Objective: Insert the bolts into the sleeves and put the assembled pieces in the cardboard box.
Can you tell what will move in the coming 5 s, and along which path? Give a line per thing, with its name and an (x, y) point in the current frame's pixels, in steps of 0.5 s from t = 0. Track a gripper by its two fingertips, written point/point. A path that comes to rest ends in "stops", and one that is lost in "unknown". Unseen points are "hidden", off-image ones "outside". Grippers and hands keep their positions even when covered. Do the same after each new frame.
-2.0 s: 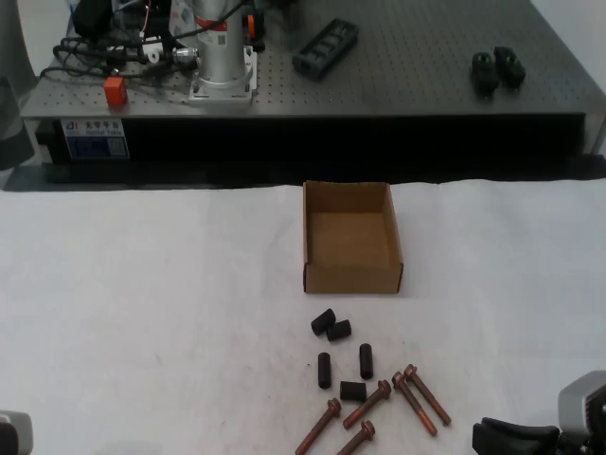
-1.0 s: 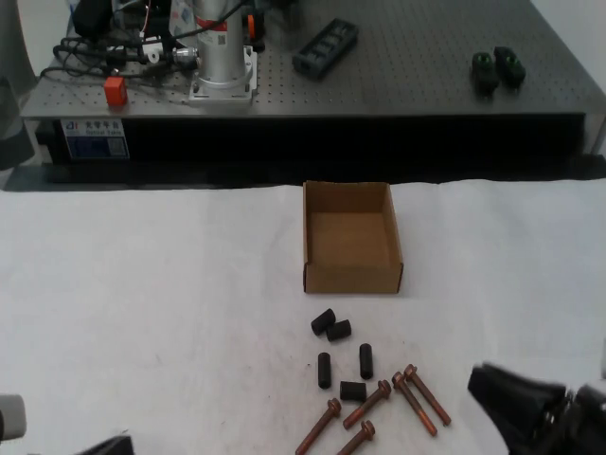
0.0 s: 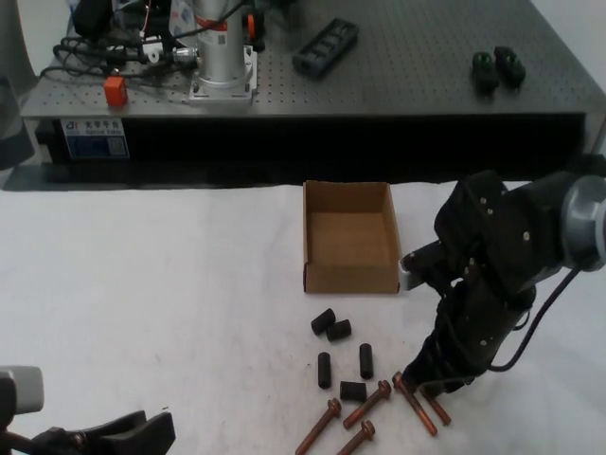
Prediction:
copper bolt: (427, 394) (428, 393) (440, 375) (494, 323) (535, 381) (536, 383) (536, 383) (536, 383) (531, 374) (453, 260) (433, 265)
black sleeve: (323, 321) (323, 321) (323, 321) (323, 321) (323, 321) (323, 321) (320, 319) (320, 321) (317, 326) (328, 291) (359, 316)
left gripper: (143, 418)/(171, 424) (157, 439)/(181, 441) (187, 429)/(207, 434) (271, 325)/(290, 347) (317, 319)/(335, 335) (318, 320)/(331, 336) (317, 316)/(329, 331) (315, 318)/(326, 333) (312, 320)/(321, 336) (322, 284)/(334, 298) (354, 308)/(367, 324)
right gripper: (410, 384)/(432, 377) (415, 390)/(433, 383) (430, 376)/(445, 368) (483, 315)/(496, 307) (519, 367)/(532, 358) (519, 369)/(532, 359) (519, 369)/(532, 359) (519, 369)/(532, 359) (515, 361)/(528, 352) (444, 249)/(456, 240) (425, 254)/(438, 244)

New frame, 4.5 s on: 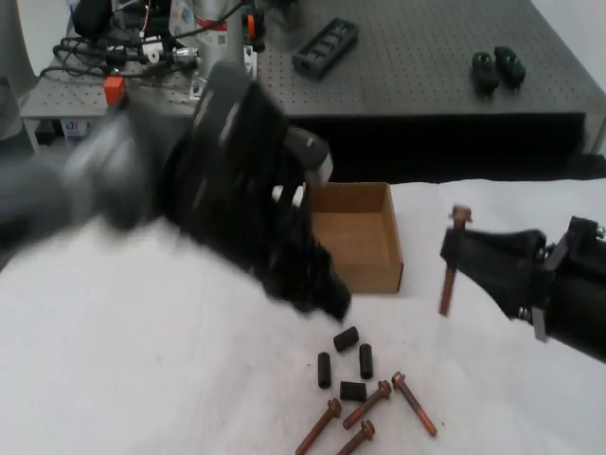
copper bolt: (453, 260) (433, 265) (413, 270) (390, 306) (356, 233) (341, 207) (344, 244) (344, 249) stops
copper bolt: (414, 404) (414, 404) (414, 404) (414, 404) (414, 404) (414, 404) (414, 404) (423, 399) (447, 386) (471, 373) (504, 363)
black sleeve: (328, 291) (359, 316) (391, 340) (390, 324) (360, 223) (345, 198) (348, 237) (348, 245) stops
left gripper: (322, 284)/(334, 298) (354, 308)/(367, 324) (386, 331)/(400, 350) (384, 315)/(399, 337) (353, 216)/(369, 232) (338, 193)/(351, 202) (338, 229)/(353, 238) (330, 247)/(350, 258) (319, 291)/(344, 304) (307, 335)/(337, 349) (309, 364)/(329, 372)
right gripper: (444, 249)/(456, 240) (425, 254)/(438, 244) (406, 258)/(419, 248) (397, 288)/(408, 273) (429, 311)/(440, 296) (474, 379)/(485, 367) (472, 430)/(486, 415) (439, 404)/(457, 387) (452, 386)/(467, 373) (464, 368)/(478, 358) (489, 351)/(503, 343)

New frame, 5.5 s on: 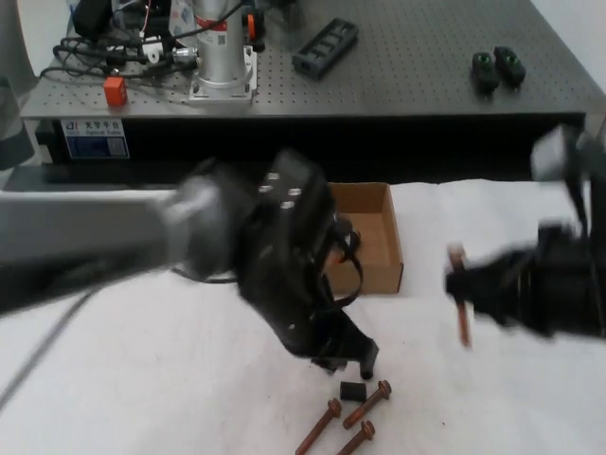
copper bolt: (460, 295) (397, 213) (391, 216) (392, 206) (390, 211) (383, 249) (360, 239) (348, 228) (352, 237) (348, 242) (339, 256)
black sleeve: (331, 356) (376, 286) (391, 289) (393, 282) (390, 267) (385, 258) (361, 226) (349, 215) (354, 228) (353, 230) (346, 249)
left gripper: (324, 356)/(339, 361) (370, 278)/(386, 295) (383, 278)/(399, 298) (385, 270)/(401, 290) (382, 255)/(399, 274) (378, 246)/(395, 266) (353, 217)/(371, 230) (341, 210)/(359, 218) (346, 227)/(361, 234) (345, 229)/(359, 235) (335, 245)/(351, 250)
right gripper: (449, 285)/(461, 278) (384, 198)/(398, 188) (379, 200)/(392, 189) (380, 193)/(393, 182) (379, 195)/(395, 181) (376, 219)/(397, 197) (450, 211)/(465, 191) (523, 196)/(533, 178) (561, 189)/(573, 169) (568, 226)/(580, 214) (546, 296)/(559, 282)

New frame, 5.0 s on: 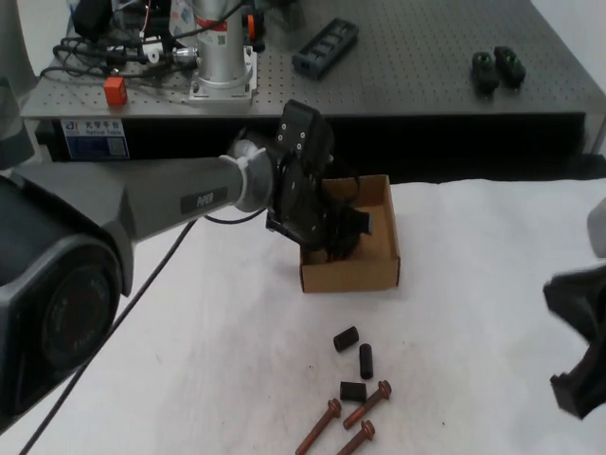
copper bolt: (339, 256) (350, 272) (350, 272) (350, 272) (350, 272) (350, 272) (350, 272) hidden hidden hidden hidden
copper bolt: (318, 427) (318, 427) (318, 427) (318, 427) (318, 427) (317, 427) (329, 385) (380, 302) (394, 276) (359, 316) (299, 387)
black sleeve: (365, 361) (365, 361) (367, 361) (372, 355) (392, 327) (436, 294) (474, 320) (418, 362) (397, 358) (402, 376) (415, 415)
left gripper: (335, 245)/(351, 250) (327, 216)/(356, 226) (283, 278)/(308, 293) (254, 339)/(276, 359) (283, 400)/(312, 417) (307, 421)/(324, 432) (325, 370)/(338, 379) (379, 275)/(392, 283) (394, 250)/(407, 258) (357, 295)/(371, 303) (295, 374)/(310, 383)
right gripper: (546, 296)/(559, 282) (469, 377)/(500, 346) (409, 370)/(432, 353) (366, 359)/(381, 353) (385, 330)/(401, 324) (428, 296)/(444, 288) (464, 322)/(477, 311) (410, 363)/(422, 351) (390, 360)/(402, 348) (395, 377)/(407, 365) (407, 415)/(420, 404)

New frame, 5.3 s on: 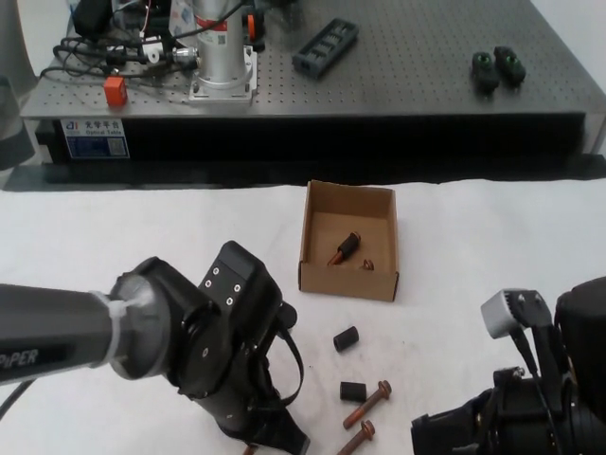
copper bolt: (263, 429) (305, 364) (346, 299) (364, 275) (375, 260) (387, 246) (391, 246) (419, 224) (405, 235) (392, 245) (382, 254)
copper bolt: (367, 404) (367, 404) (367, 404) (367, 404) (367, 404) (367, 404) (367, 404) (367, 404) (373, 411) (378, 417) (383, 423)
black sleeve: (422, 438) (415, 443) (407, 448) (399, 407) (392, 353) (384, 300) (390, 269) (417, 218) (404, 230) (391, 241) (381, 250)
left gripper: (258, 421)/(274, 431) (299, 353)/(315, 362) (341, 285)/(355, 293) (361, 255)/(374, 262) (375, 235)/(388, 242) (389, 214)/(401, 221) (391, 218)/(404, 226) (337, 256)/(371, 278) (340, 324)/(367, 341) (343, 391)/(362, 404) (335, 423)/(349, 433)
right gripper: (414, 438)/(427, 427) (406, 443)/(419, 432) (398, 448)/(412, 438) (391, 407)/(404, 397) (383, 354)/(397, 344) (375, 300)/(389, 292) (381, 270)/(395, 262) (405, 226)/(420, 214) (394, 189)/(412, 180) (384, 153)/(404, 146) (378, 152)/(400, 146)

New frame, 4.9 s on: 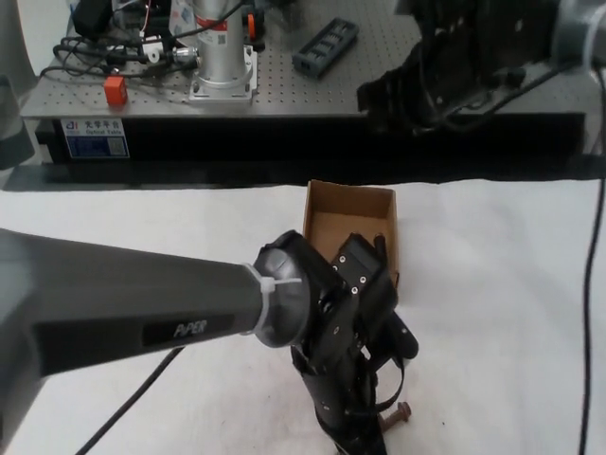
copper bolt: hidden (298, 366) (257, 372) (257, 373) (305, 346) (355, 310) (383, 291) (402, 310) (388, 252) (375, 206) hidden
black sleeve: hidden (353, 391) (353, 391) hidden (409, 316) (399, 335) (388, 352) (402, 311) (387, 243) (373, 197) hidden
left gripper: (346, 446)/(359, 453) (294, 357)/(308, 368) (253, 359)/(268, 372) (252, 360)/(267, 373) (302, 335)/(319, 348) (354, 300)/(371, 310) (377, 275)/(397, 283) (372, 277)/(408, 288) (340, 315)/(374, 334) (322, 340)/(348, 362) (336, 333)/(350, 348)
right gripper: (375, 124)/(398, 118) (379, 262)/(399, 253) (349, 369)/(364, 353) (351, 401)/(356, 381) (383, 359)/(392, 344) (392, 356)/(406, 338) (380, 375)/(394, 356) (393, 322)/(407, 307) (379, 250)/(393, 239) (368, 195)/(384, 189) (372, 177)/(393, 171)

